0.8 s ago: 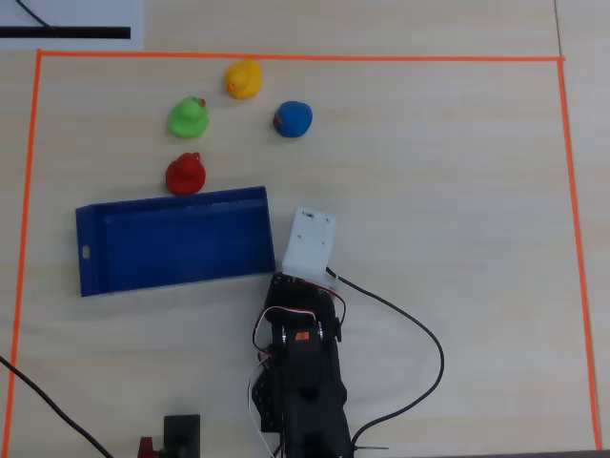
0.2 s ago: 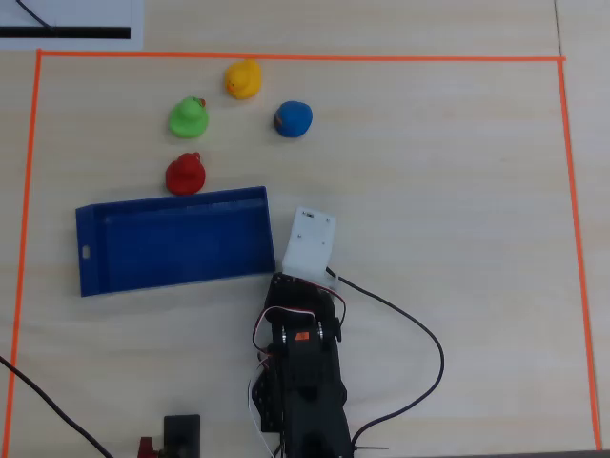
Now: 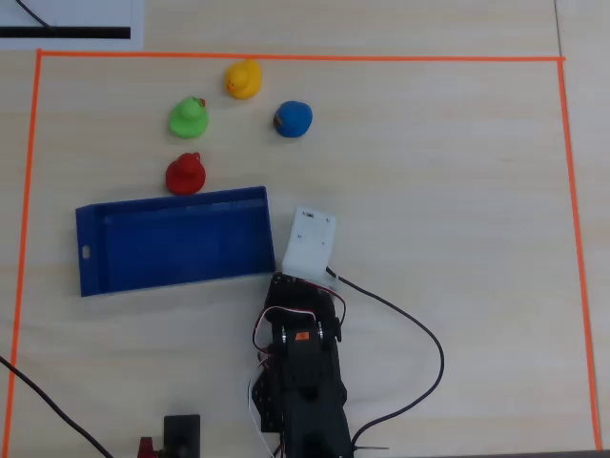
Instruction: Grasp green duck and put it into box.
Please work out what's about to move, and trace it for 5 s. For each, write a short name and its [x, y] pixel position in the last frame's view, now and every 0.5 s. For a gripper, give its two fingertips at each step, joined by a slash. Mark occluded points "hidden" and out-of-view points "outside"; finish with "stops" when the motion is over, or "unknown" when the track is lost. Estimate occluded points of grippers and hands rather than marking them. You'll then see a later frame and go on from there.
gripper: [295, 281]/[289, 279] [295, 281]/[289, 279] [296, 281]/[289, 279] [296, 281]/[294, 280] [330, 237]/[317, 231] [343, 96]/[289, 71] [260, 62]/[205, 39] [207, 100]/[158, 84] [194, 119]/[150, 107] [203, 108]/[161, 98] [210, 110]/[170, 101]

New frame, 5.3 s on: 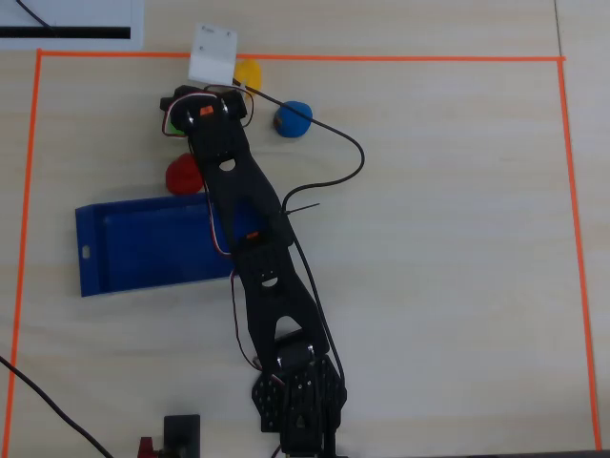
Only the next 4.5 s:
green rubber duck: [189, 117] hidden [234, 24] [219, 169] [192, 235] [183, 247] stops
gripper: [211, 112]/[172, 104] [212, 103]/[204, 101] [255, 19]/[243, 15] [235, 171]/[226, 168] [197, 242]/[189, 239] [213, 226]/[177, 213] [285, 130]/[284, 129] [320, 191]/[320, 191] [308, 236]/[308, 236] [300, 282]/[299, 282]

